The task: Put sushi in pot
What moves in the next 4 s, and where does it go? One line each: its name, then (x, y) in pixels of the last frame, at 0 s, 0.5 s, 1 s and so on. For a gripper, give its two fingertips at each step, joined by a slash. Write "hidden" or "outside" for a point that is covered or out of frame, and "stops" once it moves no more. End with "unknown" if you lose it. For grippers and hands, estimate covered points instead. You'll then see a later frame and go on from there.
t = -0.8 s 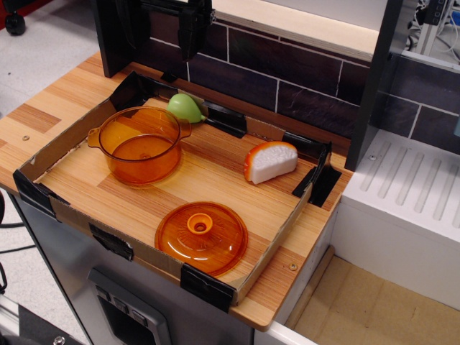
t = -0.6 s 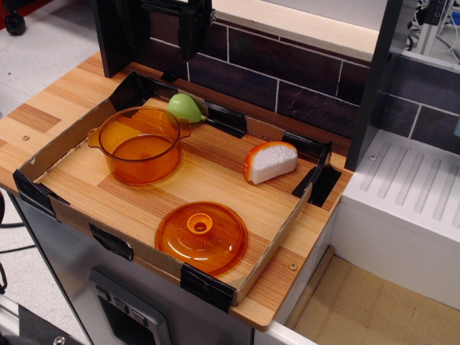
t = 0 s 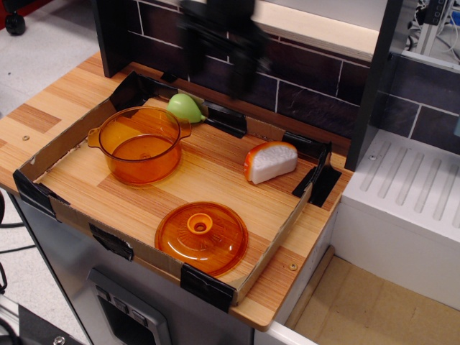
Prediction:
orange and white toy sushi: (270, 162) (270, 162) (270, 162) (271, 162) (268, 167) (224, 107) (149, 87) (143, 115) (137, 142)
black robot gripper: (194, 77)/(238, 97) (237, 116)/(276, 143) (256, 143)/(290, 174) (250, 153)/(279, 181) (249, 166)/(272, 189) (207, 111)/(230, 133) (132, 89)/(155, 108) (136, 89)/(160, 107) (141, 88)/(166, 105)

